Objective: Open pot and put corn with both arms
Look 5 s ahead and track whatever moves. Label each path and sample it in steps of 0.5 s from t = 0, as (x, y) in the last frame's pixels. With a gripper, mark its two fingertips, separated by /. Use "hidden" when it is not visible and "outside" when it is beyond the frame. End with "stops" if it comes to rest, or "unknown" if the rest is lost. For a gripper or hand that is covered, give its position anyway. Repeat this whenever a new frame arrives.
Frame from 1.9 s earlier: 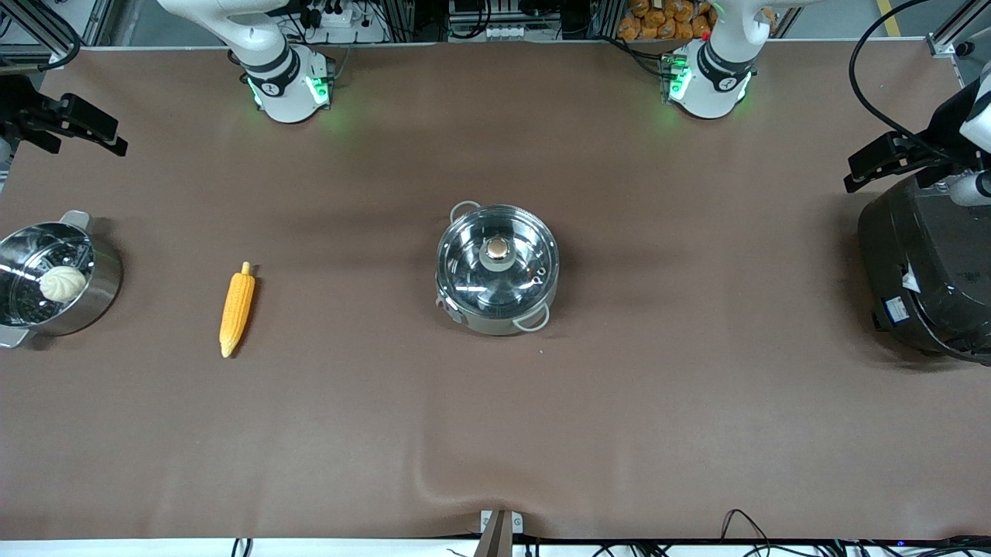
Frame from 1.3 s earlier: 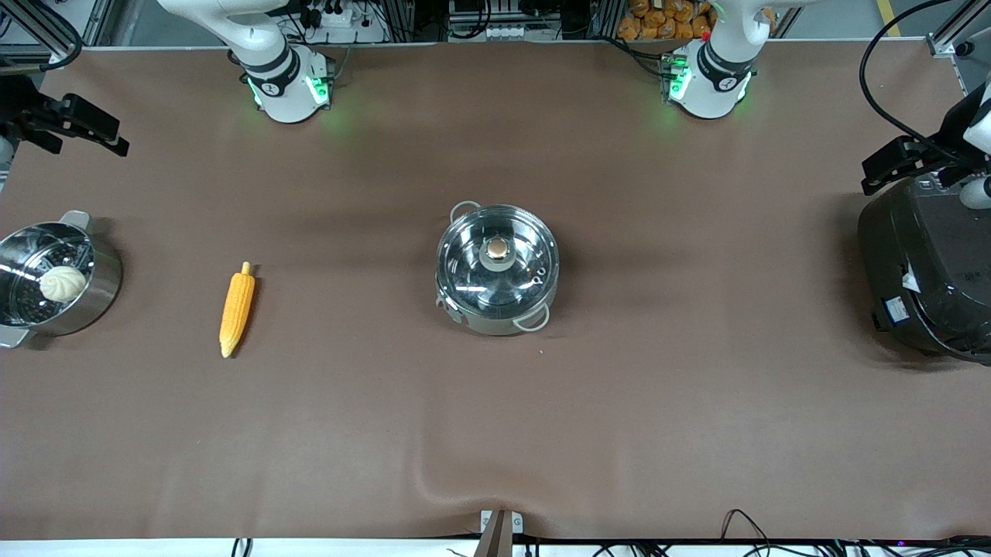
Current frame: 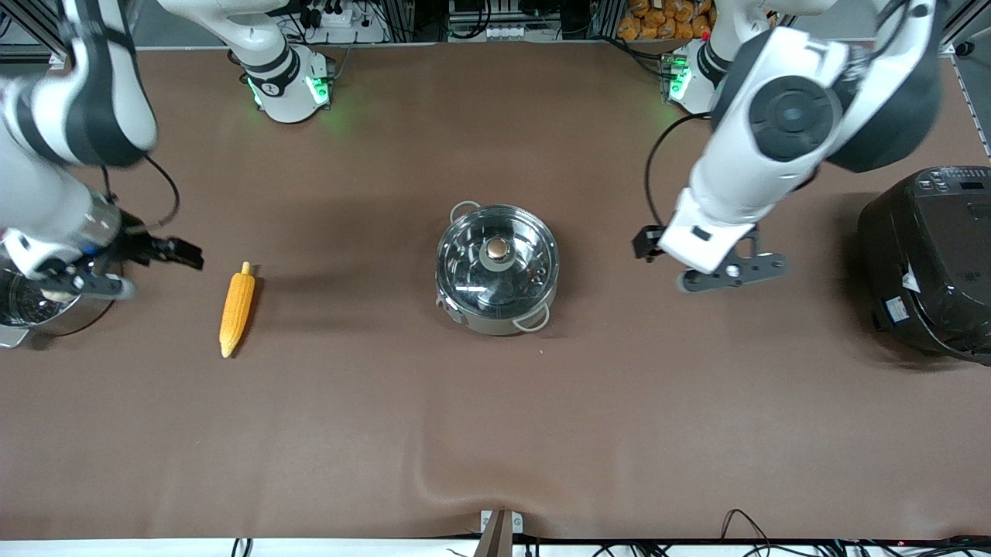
yellow corn cob: (237, 309) (237, 309) (237, 309) (237, 309) (237, 309) (226, 312) (240, 318) (289, 307) (379, 274) (457, 261) (495, 265)
glass pot lid with knob: (497, 260) (497, 260) (497, 260) (497, 260) (497, 260) (497, 260) (497, 260) (525, 261) (647, 263) (725, 278) (743, 291)
robot's left gripper: (649, 257)/(705, 246) (610, 265)/(663, 252) (551, 264)/(600, 247) (502, 263)/(546, 248) (484, 257)/(519, 245) (485, 259)/(518, 247) (485, 258)/(509, 249) (489, 255)/(513, 247) (621, 248)/(650, 238) (730, 273)/(759, 265) (746, 289)/(772, 285)
robot's right gripper: (150, 262)/(199, 265) (194, 295)/(236, 297) (205, 305)/(246, 307) (213, 303)/(252, 305) (222, 301)/(253, 302) (221, 305)/(240, 304) (233, 310)/(252, 309) (284, 301)/(303, 302) (372, 270)/(391, 272) (468, 242)/(487, 244) (492, 258)/(510, 259)

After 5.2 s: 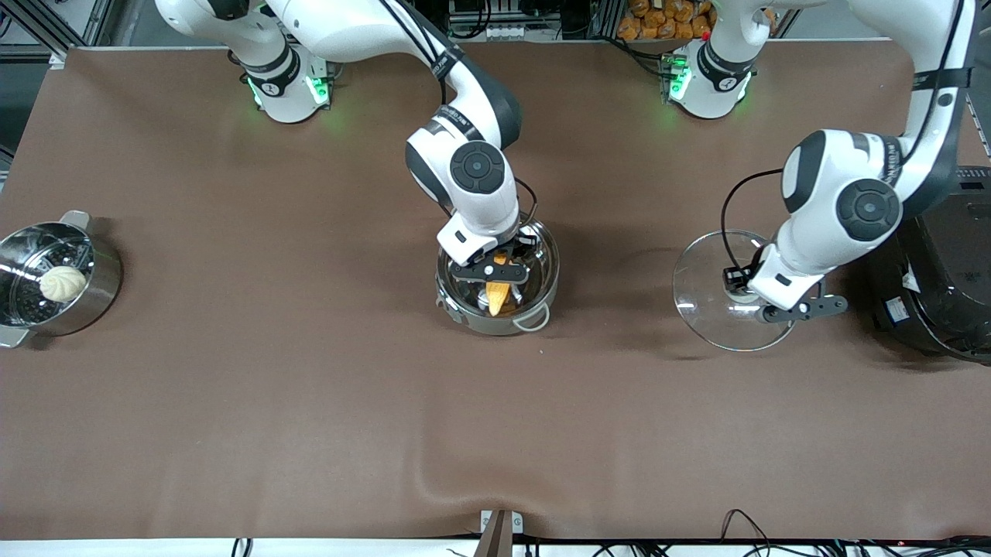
glass pot lid with knob: (739, 291) (717, 287) (708, 286) stops
robot's left gripper: (733, 288)/(758, 284) (711, 284)/(734, 281) (699, 282)/(720, 280) (699, 292)/(739, 287) (753, 279)/(806, 269) (789, 253)/(852, 246) (802, 228)/(868, 222) (805, 224)/(872, 217) (811, 222)/(878, 215) (811, 217)/(877, 210) (818, 208)/(883, 207)
robot's right gripper: (494, 258)/(511, 259) (478, 259)/(518, 260) (428, 267)/(475, 277) (224, 247)/(280, 255) (96, 199)/(155, 205) (69, 186)/(125, 192) (53, 174)/(114, 183) (64, 157)/(124, 164) (61, 152)/(120, 160) (68, 147)/(127, 154) (69, 146)/(128, 153)

